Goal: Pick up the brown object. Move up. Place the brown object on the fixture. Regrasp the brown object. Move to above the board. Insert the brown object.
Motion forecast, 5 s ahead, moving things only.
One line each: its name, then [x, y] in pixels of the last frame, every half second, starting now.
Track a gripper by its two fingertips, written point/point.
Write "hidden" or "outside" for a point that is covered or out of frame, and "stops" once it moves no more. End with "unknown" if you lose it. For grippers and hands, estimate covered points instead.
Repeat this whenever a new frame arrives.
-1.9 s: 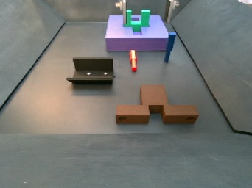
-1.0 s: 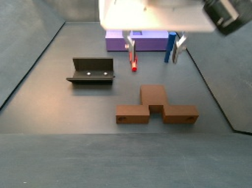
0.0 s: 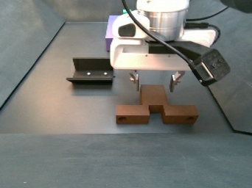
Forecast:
brown T-shaped block: [156, 106] [156, 106] [156, 106] [157, 106] [159, 106] [161, 106] [160, 105] [162, 94] [145, 82] [124, 71] [104, 63]
gripper: [136, 87]/[168, 89] [136, 94]/[167, 94] [136, 94]/[167, 94] [143, 95]/[162, 94] [148, 95]/[162, 94] [148, 93]/[162, 93] [147, 93]/[161, 93] [148, 80]/[164, 79] [136, 69]/[152, 70] [120, 54]/[136, 57] [105, 43]/[121, 49]

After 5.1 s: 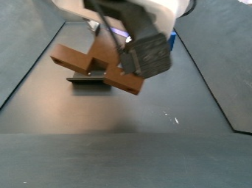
brown T-shaped block: [100, 61] [91, 51] [89, 44] [91, 49] [92, 59] [92, 65] stops
gripper: [103, 42]/[119, 48] [92, 32]/[106, 39] [87, 24]/[101, 27] [85, 30]/[98, 31] [86, 43]/[99, 43] [79, 45]/[107, 47] [67, 37]/[96, 38] [74, 35]/[103, 33] [66, 32]/[96, 30] [60, 27]/[91, 27] [63, 21]/[95, 25]

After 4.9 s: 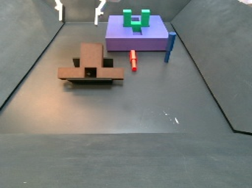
brown T-shaped block: [91, 65] [91, 65] [91, 65] [91, 65] [91, 65] [91, 65] [91, 65] [91, 65] [92, 63] [91, 56] [90, 49]
gripper: [62, 21]/[94, 25] [65, 22]/[96, 26] [69, 28]/[100, 30] [70, 35]/[100, 34] [73, 38]/[102, 38] [75, 46]/[104, 46] [78, 55]/[106, 54] [83, 55]/[101, 54] [86, 54]/[98, 54] stops

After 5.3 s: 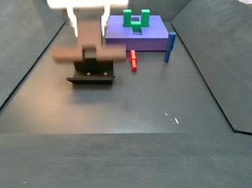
brown T-shaped block: [89, 44] [83, 11] hidden hidden hidden hidden hidden hidden hidden hidden [134, 0]
gripper: [83, 36]/[97, 36] outside outside outside outside outside outside outside outside outside outside

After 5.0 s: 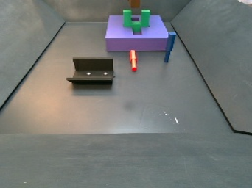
brown T-shaped block: [134, 0] [135, 1] [136, 4] [137, 6] [138, 7] [138, 9] [136, 12] [135, 14] [137, 16] [138, 18] [137, 19]
gripper: outside outside outside outside outside outside outside outside/[134, 2] [136, 2]/[137, 5] [137, 3]/[138, 7] [136, 5]/[136, 8]

